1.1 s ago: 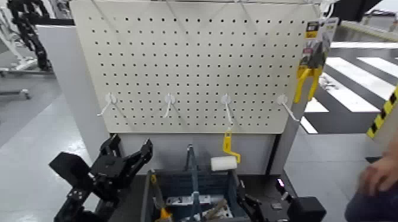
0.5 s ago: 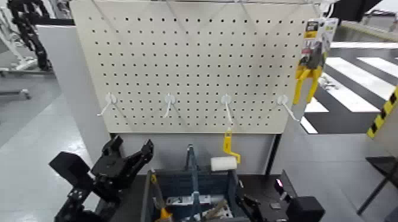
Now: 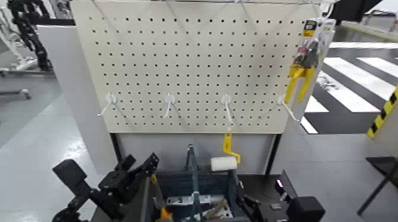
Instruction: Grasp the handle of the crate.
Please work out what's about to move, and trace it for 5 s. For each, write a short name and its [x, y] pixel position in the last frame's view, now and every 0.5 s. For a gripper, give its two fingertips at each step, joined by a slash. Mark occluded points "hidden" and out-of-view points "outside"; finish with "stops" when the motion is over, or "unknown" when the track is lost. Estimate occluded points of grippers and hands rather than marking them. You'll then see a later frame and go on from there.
blue-grey tool crate with handle: [193, 202] [193, 202] [193, 202] [193, 202] [193, 202] [193, 202] [193, 202] [194, 202] [197, 200] [202, 205] [207, 210]
robot's left gripper: [132, 159]/[154, 157] [152, 176]/[163, 167] [162, 182]/[166, 168] [173, 183]/[173, 167] [180, 179]/[179, 162] [186, 175]/[183, 158] [192, 170]/[189, 156] [198, 166]/[197, 162] [199, 170]/[199, 168] [205, 174]/[205, 173] [209, 176]/[208, 174]

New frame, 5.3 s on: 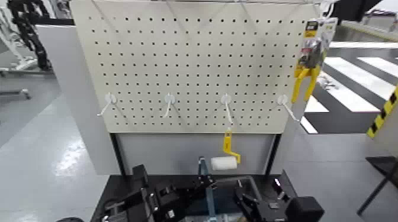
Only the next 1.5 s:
blue-grey tool crate with handle: [210, 213] [212, 219] [215, 220] [215, 220]
robot's left gripper: [212, 182]/[212, 180] [215, 193]/[215, 191] [221, 194]/[220, 192] [220, 193]/[220, 190]

